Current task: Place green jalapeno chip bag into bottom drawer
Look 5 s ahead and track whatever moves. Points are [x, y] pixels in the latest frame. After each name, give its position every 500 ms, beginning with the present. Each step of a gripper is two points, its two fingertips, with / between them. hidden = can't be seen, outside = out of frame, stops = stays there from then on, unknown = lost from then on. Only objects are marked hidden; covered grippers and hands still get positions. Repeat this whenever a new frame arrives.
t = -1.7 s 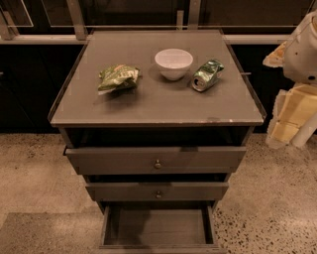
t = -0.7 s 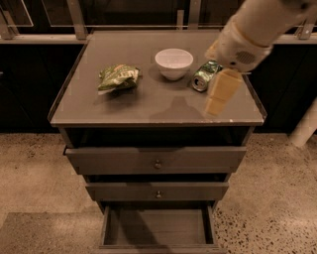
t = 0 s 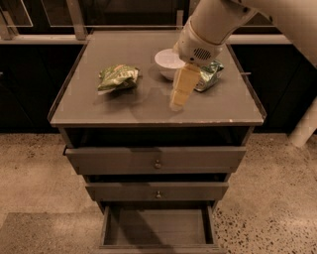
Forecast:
green jalapeno chip bag: [118, 78] [118, 78] [118, 78] [118, 79] [118, 80] [118, 82] [118, 84] [119, 84] [125, 90] [134, 101] [148, 104]
robot gripper: [175, 108]/[173, 52] [157, 106]/[154, 54] [138, 104]/[134, 55] [125, 106]/[118, 58] [123, 114]/[113, 67] [119, 107]/[113, 73] [116, 101]/[112, 78] [117, 95]/[114, 84] [122, 98]/[119, 89] [132, 104]/[129, 95] [143, 106]/[140, 96]

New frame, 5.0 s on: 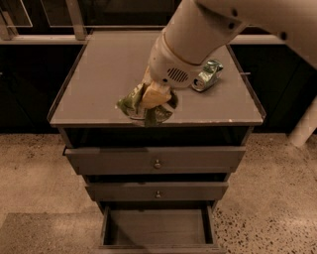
green jalapeno chip bag: [148, 104] [146, 102] [156, 112] [183, 151] [195, 178] [199, 198] [206, 207] [216, 209] [218, 212] [214, 215] [214, 217]
robot gripper: [143, 106]/[140, 96] [142, 103]/[139, 93] [151, 112]/[149, 102] [179, 150]/[179, 139] [192, 178]/[193, 166] [198, 199]/[199, 187] [205, 208]/[206, 195] [215, 211]/[216, 198] [218, 214]/[219, 204] [215, 216]/[216, 208] [214, 217]/[215, 210]

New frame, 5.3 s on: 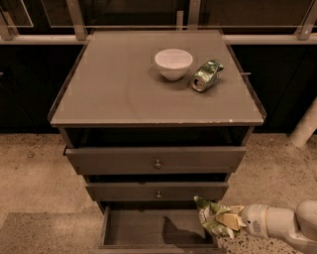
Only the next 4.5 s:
green jalapeno chip bag: [216, 218] [210, 219] [200, 222] [196, 225] [193, 225] [191, 224] [189, 224] [185, 224] [184, 225] [183, 226]
robot gripper: [216, 218]/[217, 211] [210, 220]/[211, 213] [201, 222]/[202, 216] [196, 224]/[197, 219] [193, 224]/[194, 219] [191, 223]/[192, 218] [188, 223]/[189, 218] [183, 220]/[186, 216] [179, 219]/[184, 214] [177, 219]/[182, 213]

